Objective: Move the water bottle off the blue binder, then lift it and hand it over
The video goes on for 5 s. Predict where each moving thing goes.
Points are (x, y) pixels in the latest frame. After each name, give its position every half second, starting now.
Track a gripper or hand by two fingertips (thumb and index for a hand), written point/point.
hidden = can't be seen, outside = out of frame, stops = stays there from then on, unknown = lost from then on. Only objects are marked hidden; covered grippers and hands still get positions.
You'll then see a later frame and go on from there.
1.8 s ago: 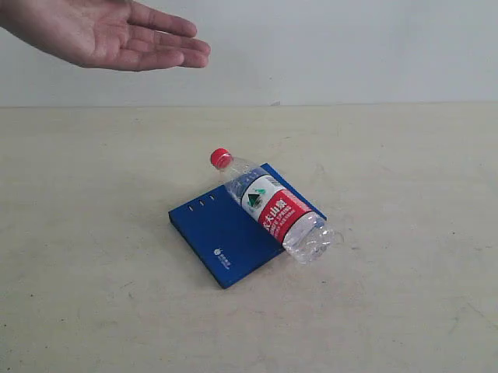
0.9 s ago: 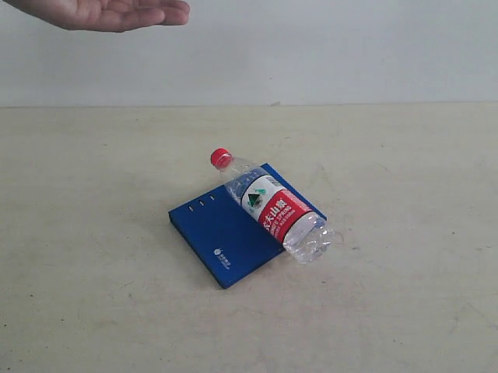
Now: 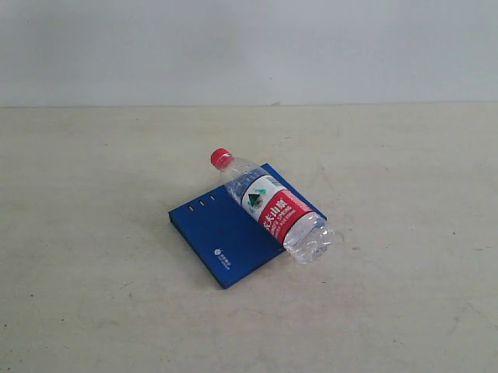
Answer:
clear water bottle with red cap: (274, 207) (274, 207) (274, 207) (274, 207) (274, 207) (282, 204) (351, 123) (372, 96) (369, 100) (379, 99) (394, 94)
human hand: outside outside outside outside outside outside (121, 0)/(147, 24) (134, 15)/(153, 46) (141, 22)/(155, 57) (136, 19)/(151, 53) (109, 11)/(120, 40)
robot's right gripper: outside (414, 95)/(414, 95) (235, 119)/(260, 106) (199, 139)/(230, 120) (208, 161)/(237, 141) (221, 158)/(237, 148) (343, 47)/(364, 35) (355, 48)/(376, 37) (344, 48)/(365, 36) (346, 29)/(379, 9) outside

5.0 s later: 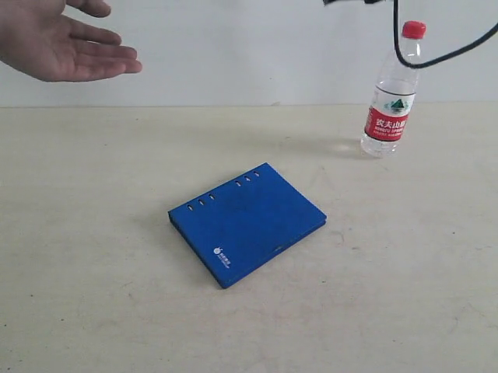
clear water bottle with red cap: (394, 94) (384, 95) stops
blue ring binder: (247, 224) (247, 224) (247, 224) (247, 224) (247, 224) (249, 226) (264, 239) (288, 265) (307, 284) stops
human hand: (109, 11)/(120, 40) (82, 23)/(102, 38) (101, 14)/(123, 23) (121, 5)/(145, 9) (132, 0)/(158, 0) outside outside outside outside outside outside
robot's left gripper: outside outside outside outside outside outside outside outside outside outside (132, 233)/(134, 233)
robot's right gripper: outside (283, 119)/(290, 113) (310, 234)/(316, 221) (264, 212)/(281, 202) (210, 170)/(224, 165) (192, 167)/(205, 162) (226, 211)/(226, 210) (215, 309)/(215, 308) (157, 158)/(157, 158) outside (384, 246)/(394, 239)

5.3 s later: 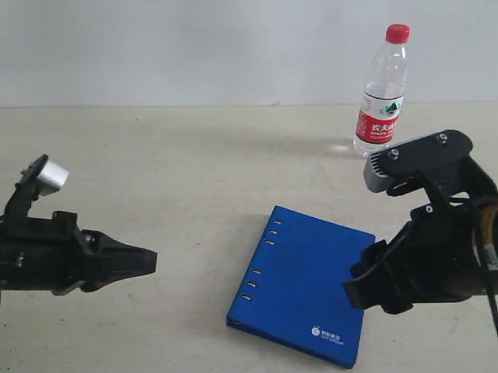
blue ring binder: (307, 284) (303, 284) (290, 284) stops
human hand: outside outside (206, 0)/(233, 0) (210, 0)/(237, 0) (167, 0)/(193, 2) outside outside outside (136, 0)/(161, 17) (132, 0)/(156, 12) (127, 0)/(150, 7)
robot's left gripper: (154, 261)/(156, 262) (217, 256)/(218, 257) (220, 253)/(240, 260) (209, 255)/(231, 262) (193, 238)/(214, 242) (200, 237)/(220, 240) (216, 256)/(238, 263) stops
robot's right gripper: (358, 274)/(405, 252) (391, 270)/(425, 265) (343, 293)/(374, 286) (306, 258)/(307, 258) outside (469, 249)/outside (408, 306)/(439, 318) (365, 295)/(397, 303) (354, 290)/(379, 297) (353, 311)/(354, 311) (325, 181)/(326, 181)

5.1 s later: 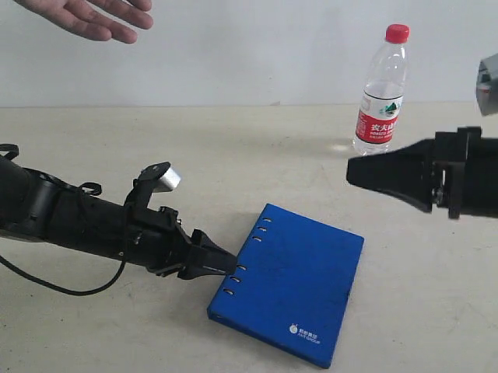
blue ring binder: (290, 284) (290, 284) (290, 284) (290, 284) (279, 279) (271, 277) (267, 277) (258, 274) (252, 277) (250, 281) (252, 282)
human hand: (126, 0)/(149, 5) (131, 0)/(154, 6) (162, 0)/(187, 20) (165, 0)/(190, 13) (169, 0)/(197, 22) (176, 0)/(207, 30) (178, 0)/(209, 31) (172, 0)/(204, 30) (173, 0)/(204, 31) (167, 0)/(199, 32) (160, 0)/(192, 35)
robot's left gripper: (214, 258)/(237, 266) (215, 257)/(237, 266) (220, 256)/(241, 264) (219, 256)/(241, 264) (219, 256)/(241, 264) (218, 256)/(240, 264) (217, 254)/(238, 266) (201, 242)/(223, 255) (226, 238)/(243, 249) (245, 232)/(255, 241) (181, 236)/(204, 244)
robot's right gripper: (346, 173)/(346, 174) (350, 298)/(351, 298) (343, 287)/(375, 300) (343, 277)/(375, 291) (308, 280)/(332, 297) (293, 274)/(311, 285) (311, 286)/(312, 286) (294, 269)/(295, 269) (289, 269)/(299, 274) (257, 254)/(271, 262) (259, 256)/(274, 264)

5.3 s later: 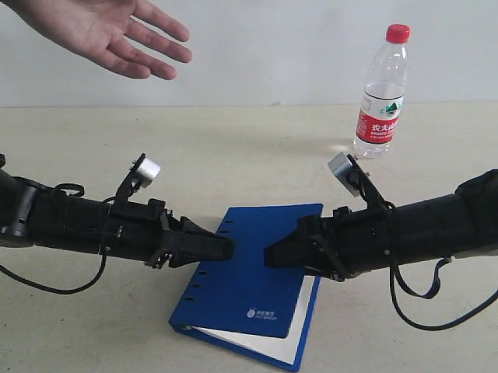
blue ring binder: (253, 283) (246, 276) (239, 270) (237, 278) (242, 285) (236, 272) (215, 242) (180, 221) (112, 200) (50, 119) (115, 64)
human hand: (156, 0)/(188, 37) (150, 0)/(184, 25) (144, 0)/(180, 14) (163, 0)/(202, 16) (167, 0)/(206, 8) (166, 0)/(206, 9) (166, 0)/(203, 13) (175, 8)/(193, 26) (205, 51)/(196, 75) (174, 67)/(150, 90) (145, 25)/(125, 28)
robot's left gripper: (217, 246)/(233, 251) (221, 233)/(230, 238) (189, 212)/(200, 218) (196, 224)/(203, 230) (223, 244)/(229, 253) (232, 239)/(237, 246) (196, 201)/(202, 203) (167, 168)/(172, 173) (80, 183)/(91, 201) outside outside/(5, 57)
robot's right gripper: (262, 258)/(278, 266) (277, 262)/(278, 262) (259, 258)/(259, 258) (258, 273)/(258, 272) (262, 281)/(262, 281) (268, 290)/(272, 286) (271, 297)/(290, 278) (330, 203)/(330, 203) (343, 183)/(343, 183) (356, 183)/(356, 183) (356, 183)/(356, 183)

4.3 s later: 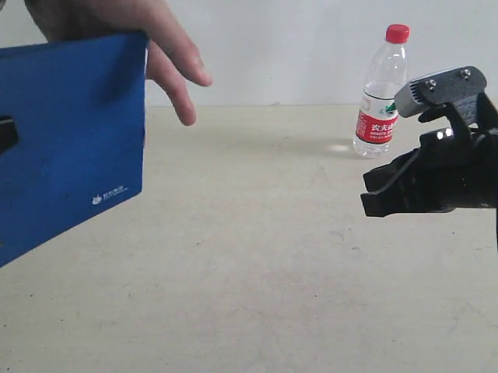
blue ring binder: (61, 143) (35, 84) (209, 42) (210, 51) (219, 59) (195, 81) (189, 84) (187, 69) (185, 54) (184, 46) (188, 64)
human hand: (209, 82)/(190, 121) (120, 46)/(89, 43) (177, 0)/(168, 15) (191, 1)/(171, 39) (208, 21)/(179, 54) (183, 40)/(148, 70) (176, 44)/(140, 74) (171, 30)/(136, 61) (167, 16)/(132, 48) (165, 9)/(129, 41) (172, 29)/(134, 59)
robot's left gripper: outside/(6, 115) outside outside outside outside outside stops
robot's right gripper: (365, 180)/(365, 180) (356, 183)/(356, 183) (356, 184)/(356, 184) (377, 135)/(377, 135) outside outside (470, 264)/(470, 264) outside outside outside outside

